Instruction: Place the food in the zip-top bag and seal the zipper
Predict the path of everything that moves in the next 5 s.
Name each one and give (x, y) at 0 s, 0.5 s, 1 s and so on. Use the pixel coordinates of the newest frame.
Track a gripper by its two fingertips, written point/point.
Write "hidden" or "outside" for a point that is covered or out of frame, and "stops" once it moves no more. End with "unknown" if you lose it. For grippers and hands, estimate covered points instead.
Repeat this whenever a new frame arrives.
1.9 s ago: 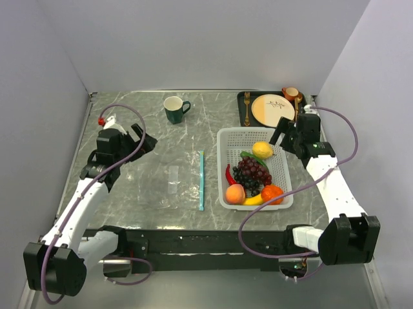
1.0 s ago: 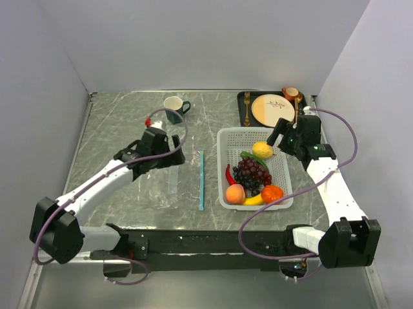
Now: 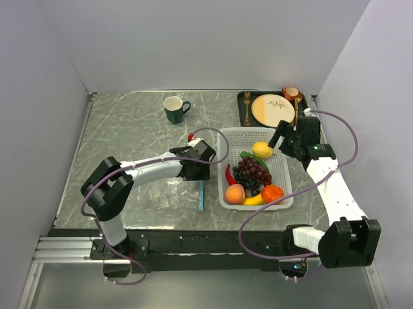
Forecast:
clear zip-top bag with blue zipper: (172, 180) (171, 180) (170, 178) (170, 176) (169, 171) (169, 170) (170, 173) (168, 179) (168, 183) stops
robot's left gripper: (193, 179)/(206, 178) (194, 180)/(201, 180) (195, 180)/(195, 180) (192, 167)/(192, 167) (190, 162)/(190, 162) (190, 161)/(190, 161) (183, 160)/(183, 160) (167, 155)/(169, 154) (177, 167)/(191, 163) (186, 168)/(203, 164) (189, 172)/(202, 170)
robot's right gripper: (271, 143)/(291, 152) (271, 143)/(291, 152) (268, 143)/(288, 152) (246, 150)/(251, 151) (210, 162)/(210, 162) (194, 163)/(194, 163) (198, 166)/(198, 166) (198, 165)/(199, 166) (209, 157)/(212, 157) (240, 136)/(244, 138) (257, 137)/(261, 139)

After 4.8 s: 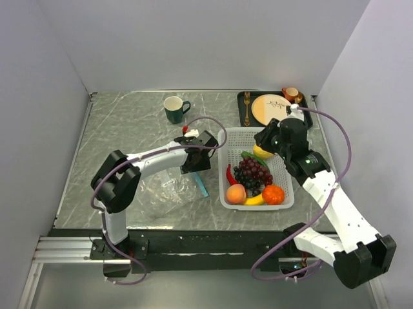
clear zip-top bag with blue zipper: (168, 184) (168, 184) (169, 183) (169, 182) (167, 173) (167, 169) (170, 168) (170, 164) (169, 159) (171, 156) (172, 154)
robot's left gripper: (188, 171)/(203, 169) (189, 172)/(200, 169) (190, 174)/(196, 173) (191, 170)/(193, 169) (188, 161)/(188, 161) (186, 158)/(187, 158) (187, 158)/(188, 158) (181, 154)/(196, 151) (187, 161)/(202, 157) (182, 164)/(196, 161) (182, 165)/(192, 164)
robot's right gripper: (256, 135)/(260, 137) (256, 142)/(261, 143) (255, 143)/(260, 145) (252, 145)/(256, 147) (229, 154)/(233, 155) (199, 162)/(204, 162) (197, 163)/(199, 163) (194, 161)/(194, 161) (193, 157)/(193, 157) stops

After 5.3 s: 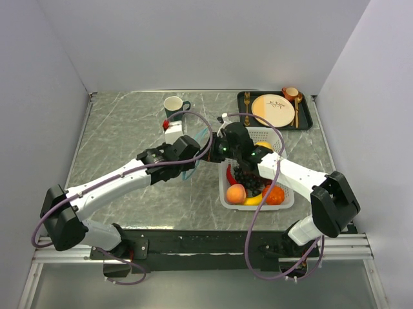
bunch of red grapes: (255, 171) (255, 171) (255, 171) (255, 171) (255, 171) (255, 171) (255, 170) (251, 167) (253, 171) (243, 165) (242, 165)
robot's left gripper: (180, 161)/(190, 160) (183, 157)/(191, 156) (186, 152)/(189, 152) (179, 154)/(179, 154) (178, 156)/(179, 156) (183, 156)/(184, 156) (184, 157)/(184, 157) stops
robot's right gripper: (197, 156)/(197, 156) (197, 157)/(197, 157) (198, 157)/(198, 157) (203, 158)/(203, 158) (203, 155)/(217, 157) (250, 161)/(270, 166) (250, 171)/(268, 175) (257, 162)/(260, 162) (252, 154)/(260, 156) (243, 155)/(261, 162) (236, 152)/(251, 166)

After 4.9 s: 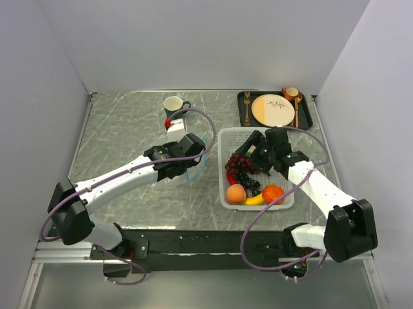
bunch of red grapes: (242, 165) (242, 165) (242, 163) (241, 162) (241, 162) (241, 163) (242, 162) (240, 161) (236, 163) (234, 164) (232, 159)
green cucumber: (256, 160) (256, 160) hidden (252, 153) (252, 153) hidden hidden (248, 151) (243, 152) (239, 153) (237, 151)
robot's right gripper: (237, 152)/(252, 164) (237, 156)/(251, 170) (237, 157)/(245, 164) (240, 157)/(244, 159) (236, 154)/(253, 164) (233, 153)/(247, 167) (238, 156)/(241, 159) (239, 151)/(242, 153) (241, 152)/(244, 153) (230, 166)/(247, 169) (226, 157)/(242, 165)

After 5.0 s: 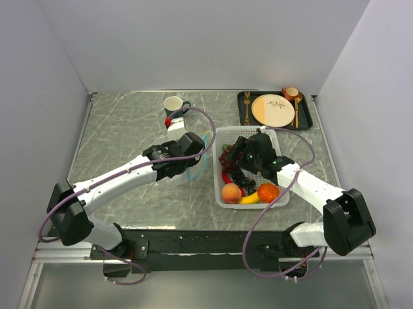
clear zip-top bag with blue zipper: (177, 155) (177, 155) (177, 155) (177, 155) (177, 155) (178, 154) (177, 153) (175, 151) (170, 152) (170, 158) (170, 169)
bunch of red grapes: (232, 159) (232, 159) (234, 158) (238, 156) (235, 152) (217, 154) (206, 161) (202, 165) (198, 169) (196, 180) (195, 185)
robot's left gripper: (188, 157)/(189, 157) (188, 157)/(188, 157) (187, 157)/(188, 157) (187, 157)/(188, 157) (188, 156)/(189, 156) (190, 157)/(191, 157) (189, 153)/(190, 153) (191, 154)/(191, 153) (190, 156)/(190, 155) (188, 159)/(189, 159) (184, 175)/(184, 175)
robot's right gripper: (227, 157)/(242, 165) (223, 146)/(237, 158) (224, 154)/(236, 164) (232, 158)/(237, 161) (232, 148)/(238, 150) (210, 154)/(214, 154) (198, 164)/(202, 163) (194, 166)/(199, 165) (187, 168)/(196, 168) (192, 163)/(204, 162) (205, 181)/(209, 181)

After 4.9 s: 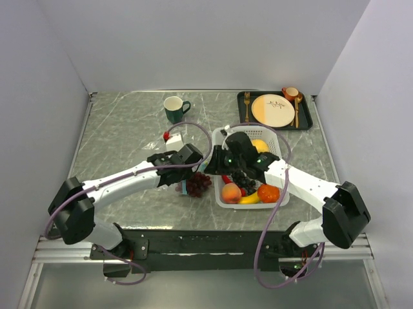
clear zip-top bag with blue zipper: (170, 169) (168, 171) (166, 172) (164, 172) (162, 172) (155, 176) (152, 176) (149, 176) stops
bunch of red grapes: (195, 184) (195, 188) (195, 190) (193, 190) (191, 187) (185, 188) (180, 188) (175, 188) stops
peach: (231, 193) (234, 193) (240, 192) stops
yellow banana: (249, 199) (252, 198) (258, 196) stops
small orange pumpkin: (268, 192) (272, 192) (276, 189) (277, 187) (275, 190) stops
robot's left gripper: (185, 172)/(186, 172) (182, 179)/(182, 179) (178, 179)/(179, 179) (179, 178)/(179, 178) (176, 174)/(176, 174) (161, 177)/(161, 177) (160, 177)/(161, 177) (161, 178)/(161, 178) stops
robot's right gripper: (205, 171)/(209, 171) (202, 188)/(206, 187) (208, 182)/(213, 182) (203, 188)/(208, 188) (200, 186)/(207, 185) (200, 186)/(206, 186) (196, 190)/(201, 190) (187, 187)/(192, 187) (176, 182)/(181, 182) (187, 166)/(194, 166) (184, 180)/(197, 182)

